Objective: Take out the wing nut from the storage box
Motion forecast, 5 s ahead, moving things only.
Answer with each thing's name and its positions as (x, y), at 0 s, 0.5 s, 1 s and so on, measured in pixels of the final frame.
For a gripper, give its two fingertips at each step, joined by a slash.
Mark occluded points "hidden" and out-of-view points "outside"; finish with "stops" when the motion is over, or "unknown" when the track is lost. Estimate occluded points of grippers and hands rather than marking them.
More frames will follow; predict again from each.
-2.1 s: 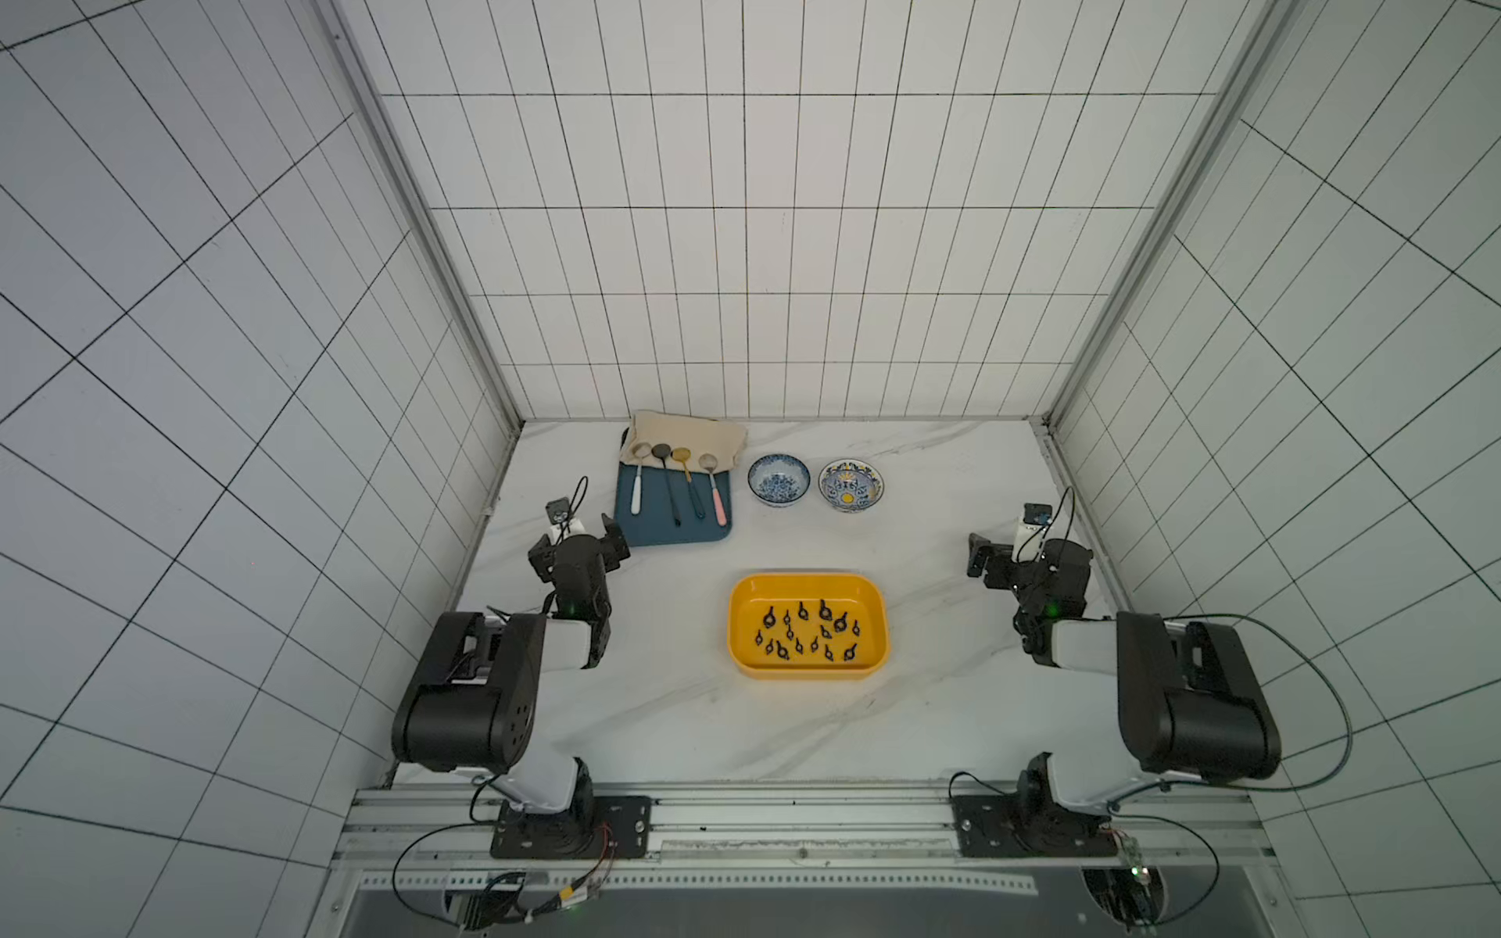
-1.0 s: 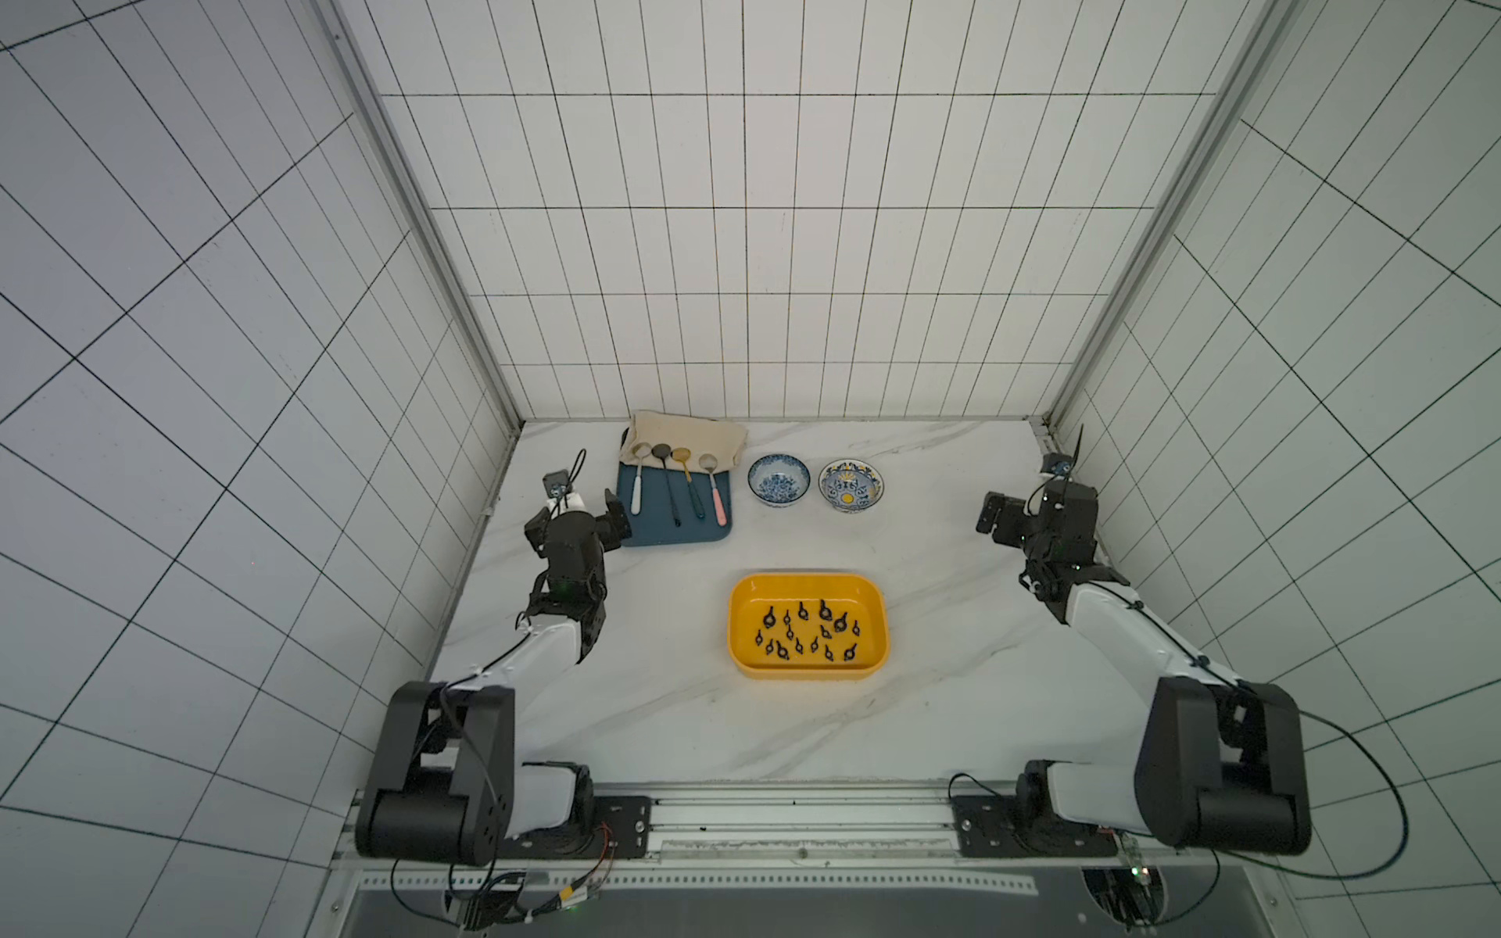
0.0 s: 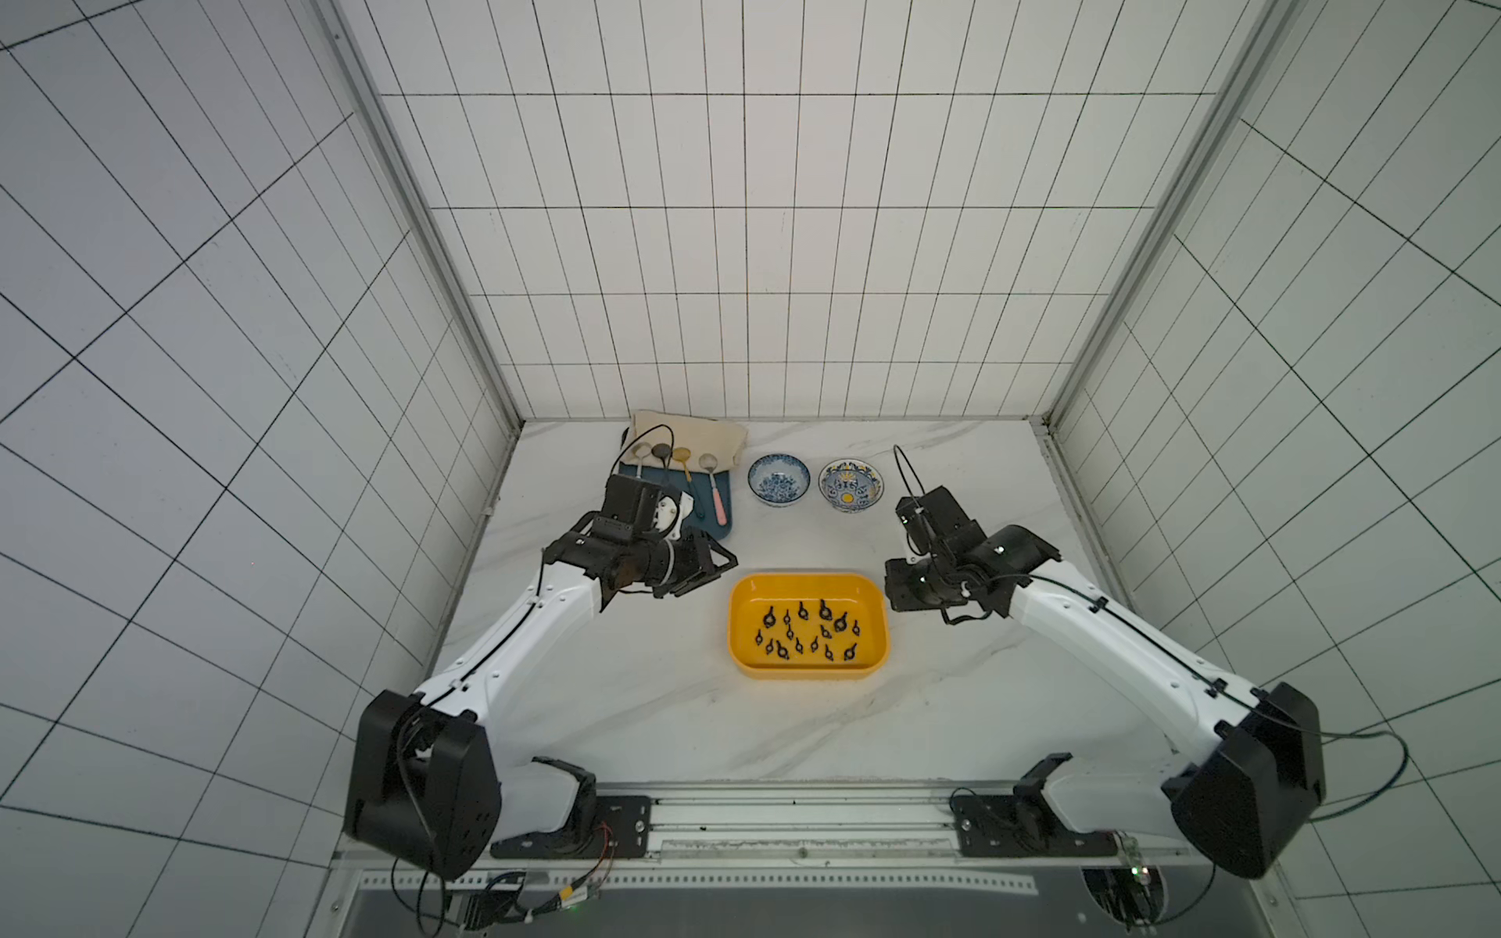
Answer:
black wing nut: (826, 612) (826, 612) (826, 612) (826, 612) (825, 609) (823, 607) (823, 607) hidden hidden (933, 603) (929, 609)
robot's left gripper: (719, 571)/(735, 561) (732, 575)/(748, 563) (731, 580)/(747, 567) (731, 583)/(746, 570) (730, 584)/(745, 571) (731, 586)/(744, 574) (732, 588)/(745, 577) (753, 583)/(767, 573) (858, 568)/(873, 560) (882, 599)/(898, 592) (884, 599)/(900, 592)
robot's right gripper: (888, 591)/(904, 590) (832, 595)/(848, 592) (815, 600)/(830, 596) (811, 602)/(826, 598) (812, 602)/(826, 599) (812, 599)/(822, 597) (816, 596)/(818, 595) (829, 578)/(831, 577) (935, 573)/(936, 573) (937, 587)/(939, 588) (930, 592)/(932, 592)

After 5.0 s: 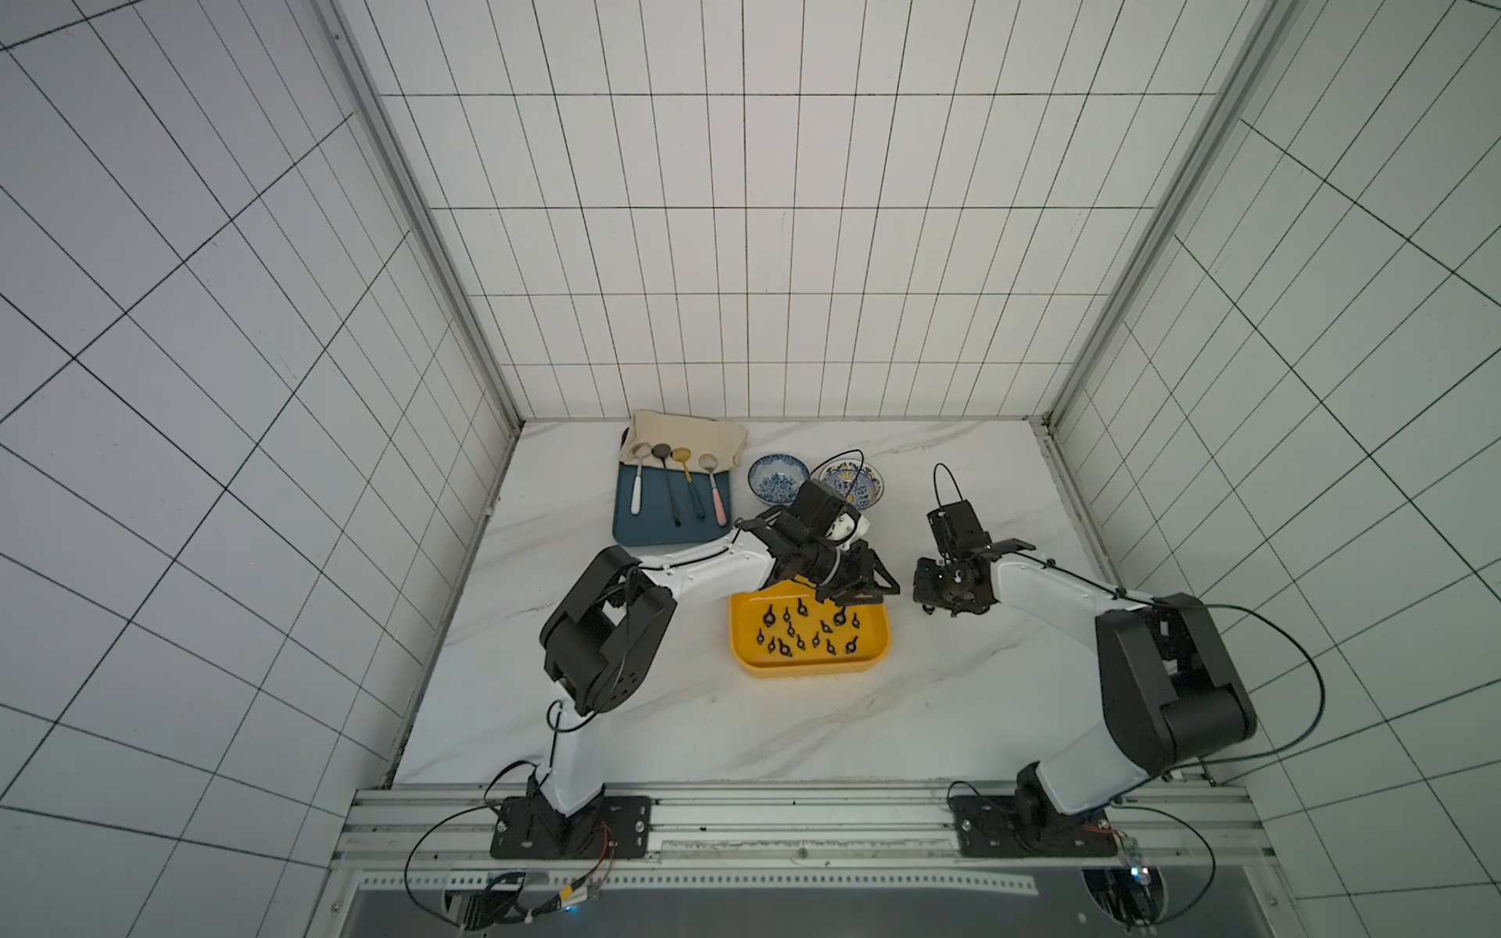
black wing nut: (802, 610) (802, 610) (802, 610) (802, 610) (802, 610) (802, 610) (802, 610) hidden hidden hidden (949, 615)
robot's left gripper: (885, 599)/(900, 592) (884, 599)/(900, 592) (856, 592)/(871, 583) (736, 578)/(748, 565) (731, 589)/(744, 576) (731, 591)/(743, 579) (731, 591)/(743, 579) (749, 584)/(762, 573) (805, 575)/(819, 566) (887, 603)/(903, 596) (894, 607)/(910, 600)
robot's right gripper: (930, 593)/(932, 593) (926, 598)/(934, 600) (921, 587)/(935, 590) (816, 594)/(830, 592) (795, 599)/(810, 596) (793, 598)/(803, 596) (798, 597)/(799, 597) (801, 587)/(802, 587) (892, 561)/(893, 561) (960, 598)/(962, 598) (951, 604)/(953, 605)

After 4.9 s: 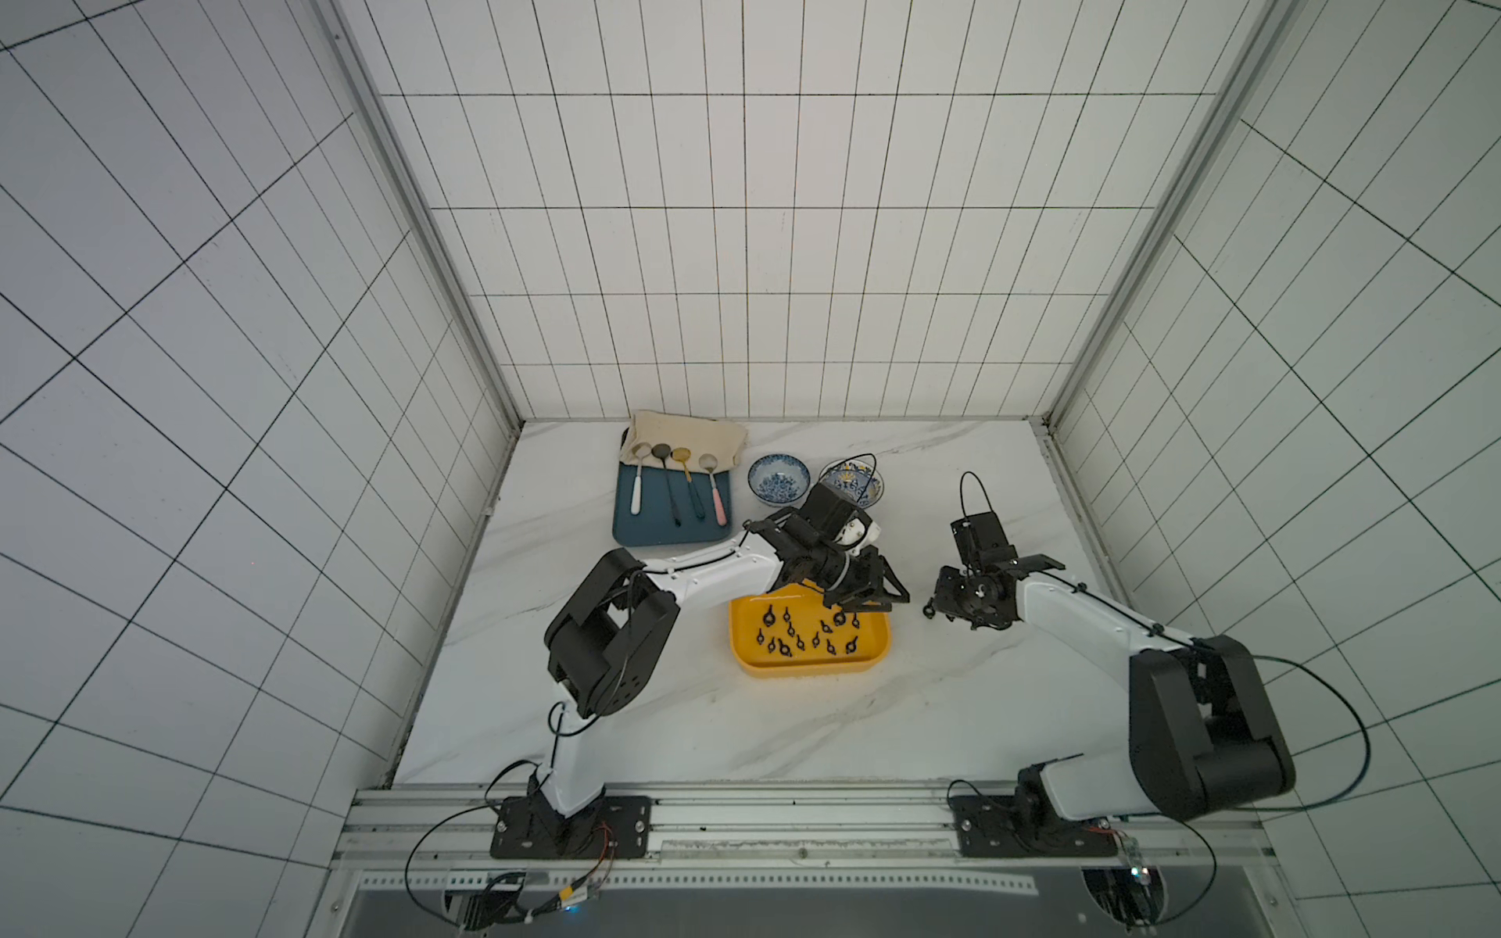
robot's left gripper: (894, 607)/(910, 600) (894, 608)/(910, 601) (892, 611)/(908, 604) (858, 593)/(873, 584) (721, 591)/(733, 577) (719, 596)/(732, 583) (720, 598)/(733, 585) (720, 598)/(733, 586) (720, 597)/(733, 584) (815, 581)/(831, 574) (878, 601)/(895, 595)
robot's right gripper: (953, 602)/(954, 602) (951, 606)/(952, 607) (949, 605)/(955, 607) (929, 590)/(941, 593) (797, 600)/(809, 599) (780, 603)/(793, 602) (779, 605)/(790, 604) (785, 606)/(786, 606) (784, 589)/(785, 589) (887, 560)/(888, 561) (950, 581)/(951, 581)

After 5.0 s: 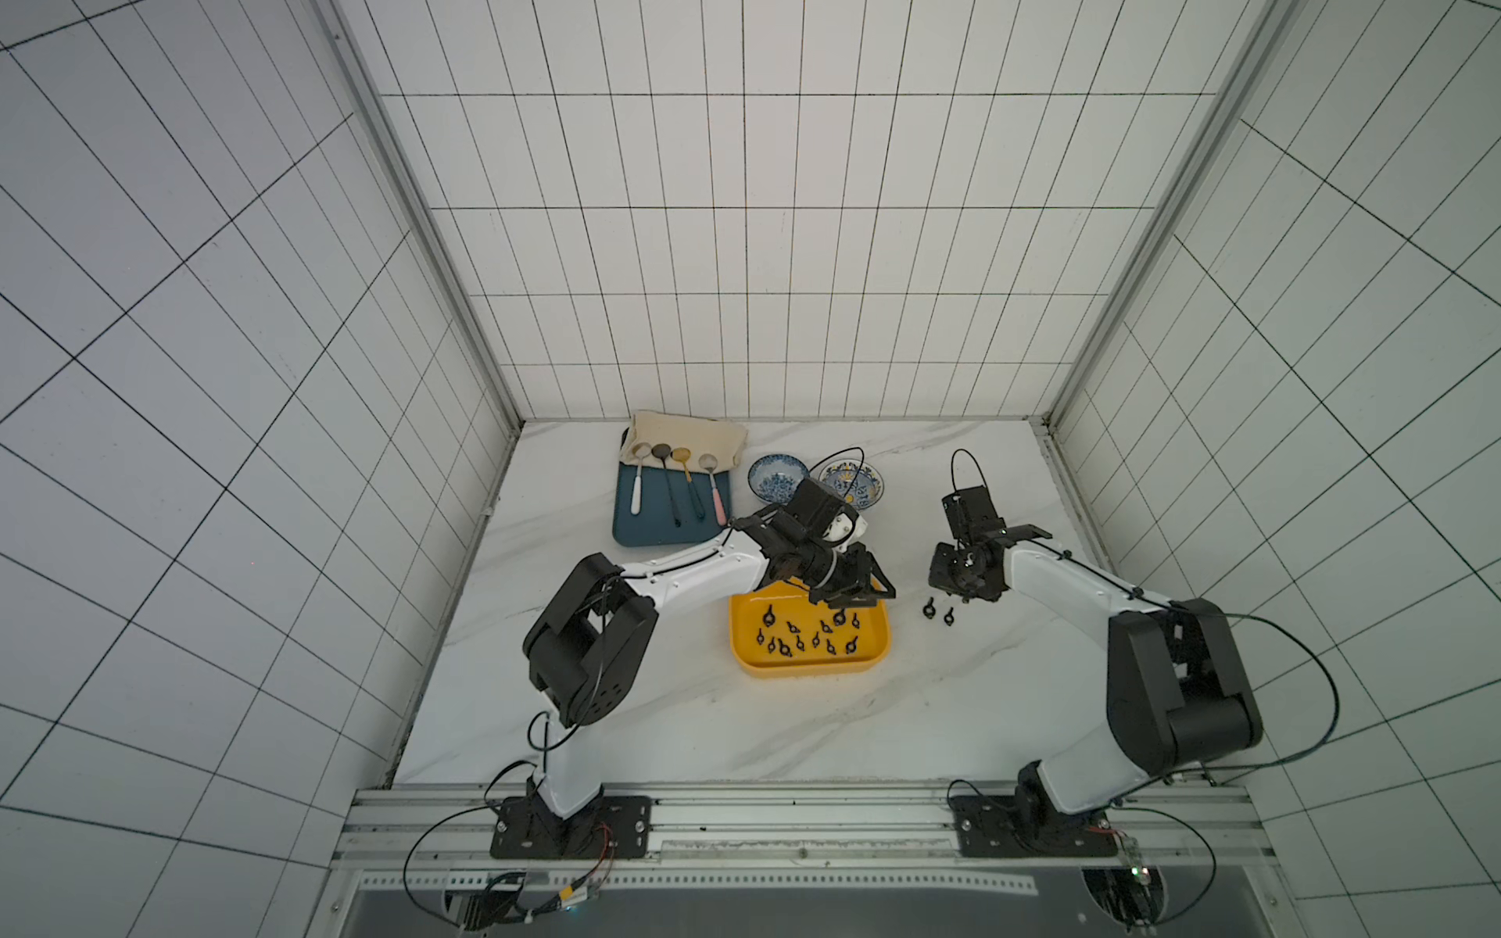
robot's left gripper: (878, 601)/(895, 595) (878, 603)/(895, 596) (878, 603)/(896, 596) (860, 602)/(876, 595) (722, 571)/(735, 557) (706, 590)/(719, 576) (704, 590)/(717, 577) (704, 590)/(717, 577) (704, 591)/(717, 577) (729, 578)/(743, 566) (859, 577)/(876, 570)
robot's right gripper: (950, 581)/(951, 581) (944, 591)/(945, 592) (942, 594)/(947, 595) (945, 585)/(955, 588) (832, 574)/(845, 574) (764, 598)/(778, 597) (764, 599)/(778, 599) (765, 607)/(773, 607) (765, 606)/(768, 606) (792, 560)/(795, 560) (976, 577)/(979, 578)

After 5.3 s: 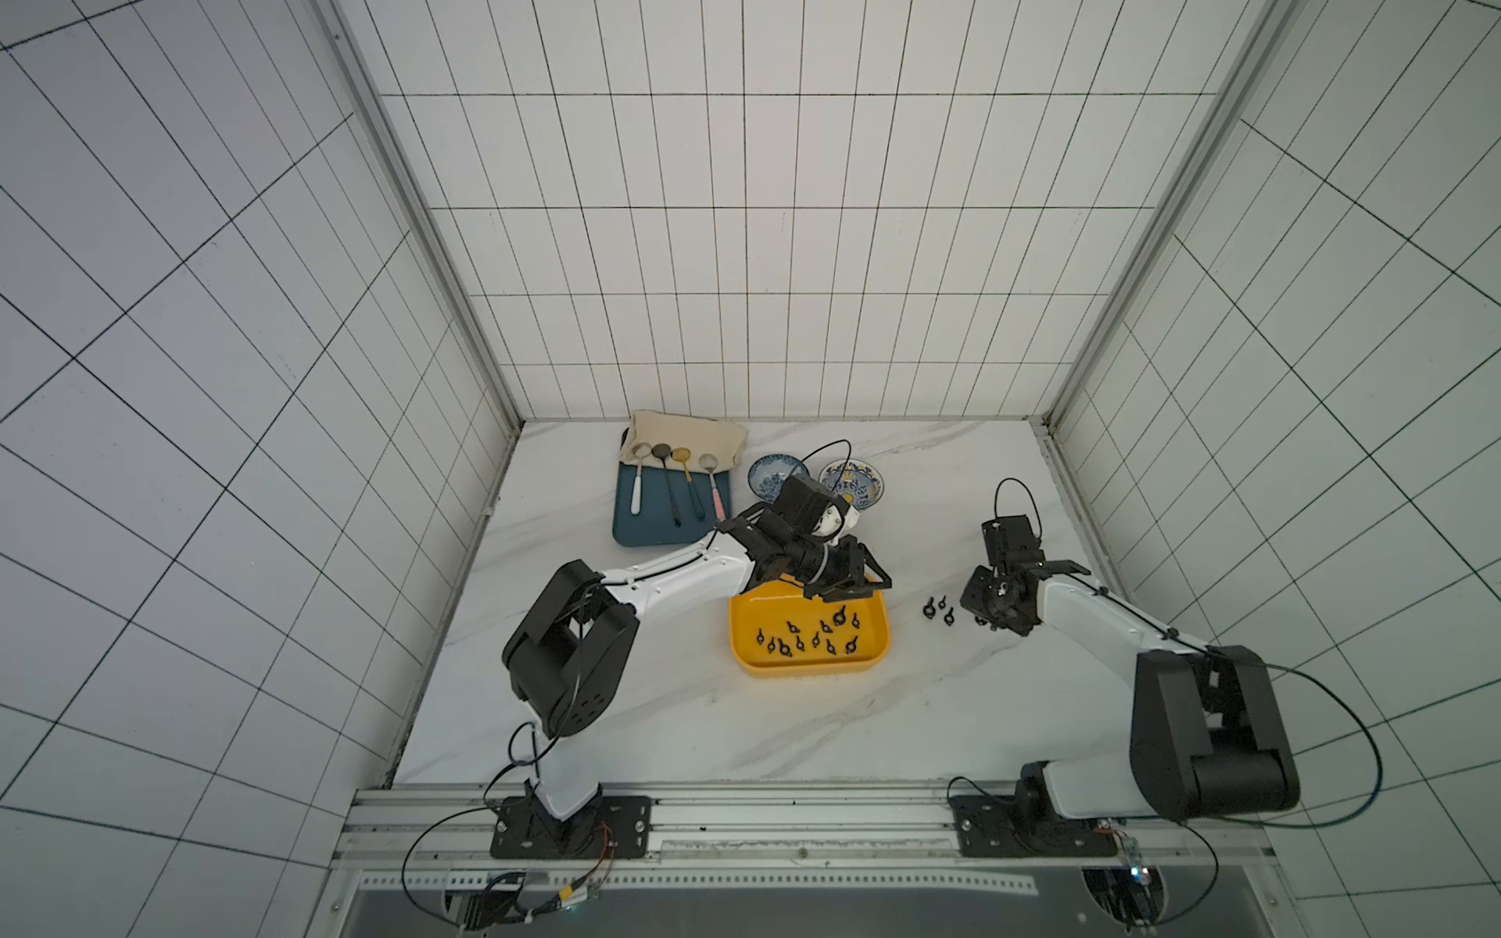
robot's left gripper: (874, 591)/(891, 584) (878, 593)/(896, 586) (878, 594)/(895, 587) (863, 589)/(879, 581) (756, 574)/(770, 561) (748, 572)/(762, 560) (749, 574)/(762, 561) (748, 575)/(762, 562) (748, 575)/(762, 562) (759, 575)/(773, 563) (829, 572)/(845, 563)
robot's right gripper: (984, 606)/(987, 608) (975, 611)/(978, 612) (970, 611)/(976, 614) (967, 597)/(979, 602) (854, 592)/(867, 593) (836, 595)/(850, 597) (835, 602)/(848, 604) (835, 606)/(845, 608) (836, 603)/(839, 604) (839, 583)/(842, 583) (907, 550)/(910, 550)

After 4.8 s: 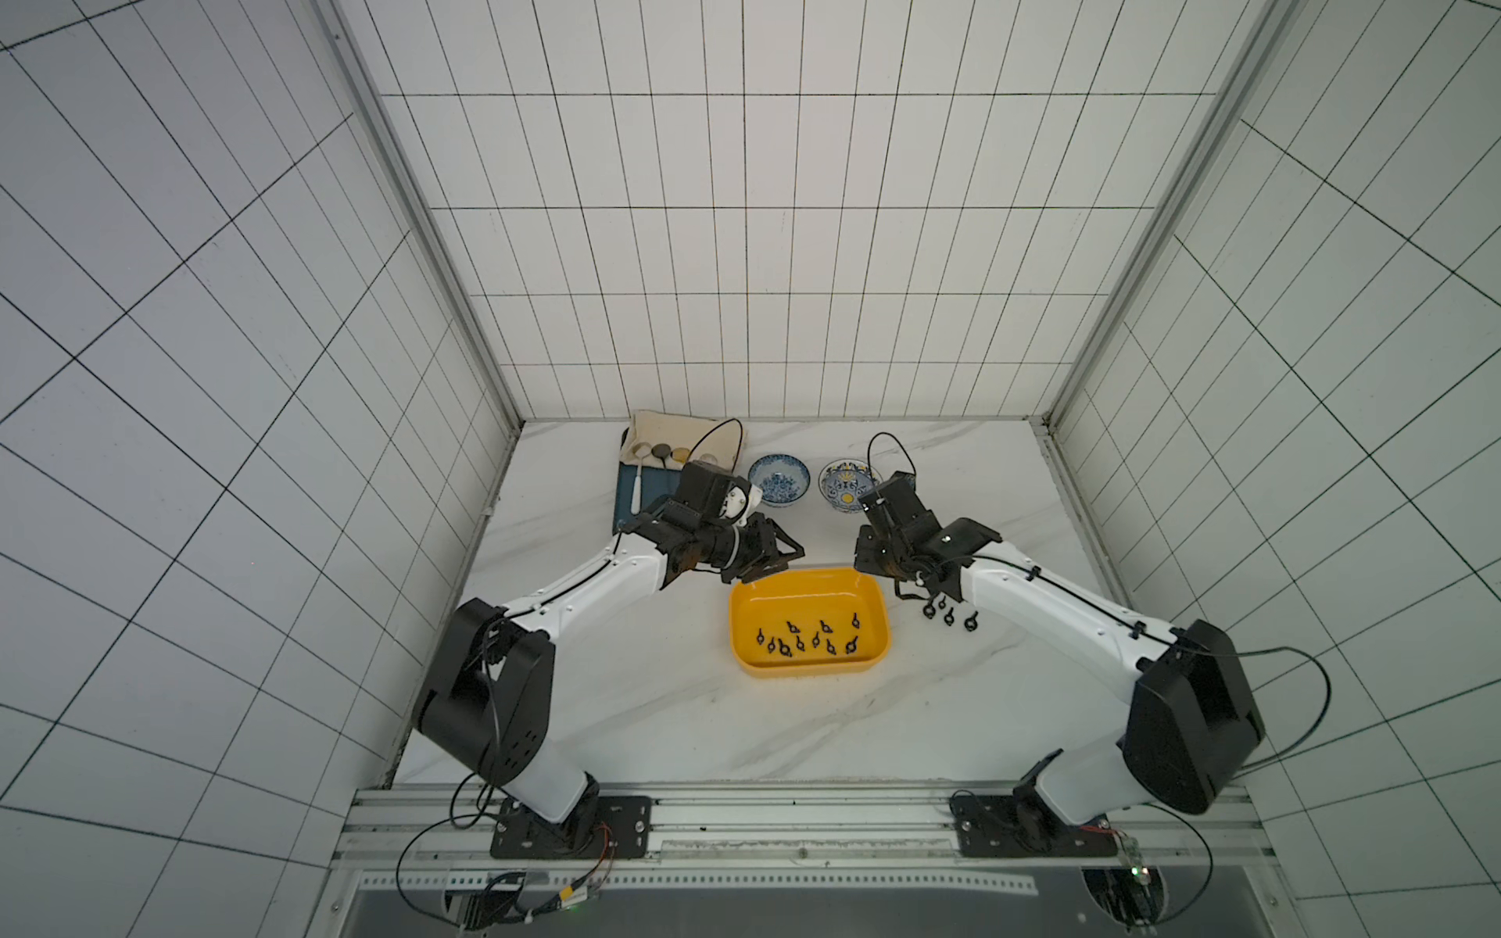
robot's left gripper: (789, 564)/(804, 553) (857, 586)/(874, 576) (859, 590)/(875, 581) (847, 599)/(863, 590) (812, 578)/(827, 568) (759, 570)/(772, 557) (760, 574)/(773, 561) (761, 572)/(774, 559) (761, 572)/(774, 560) (761, 574)/(775, 562) (801, 575)/(817, 564)
robot's right gripper: (874, 550)/(877, 550) (913, 560)/(915, 561) (916, 576)/(918, 577) (917, 582)/(921, 583) (921, 572)/(933, 575) (859, 583)/(870, 583) (852, 609)/(863, 609) (848, 613)/(859, 612) (850, 613)/(853, 613) (851, 605)/(852, 605) (880, 563)/(881, 563)

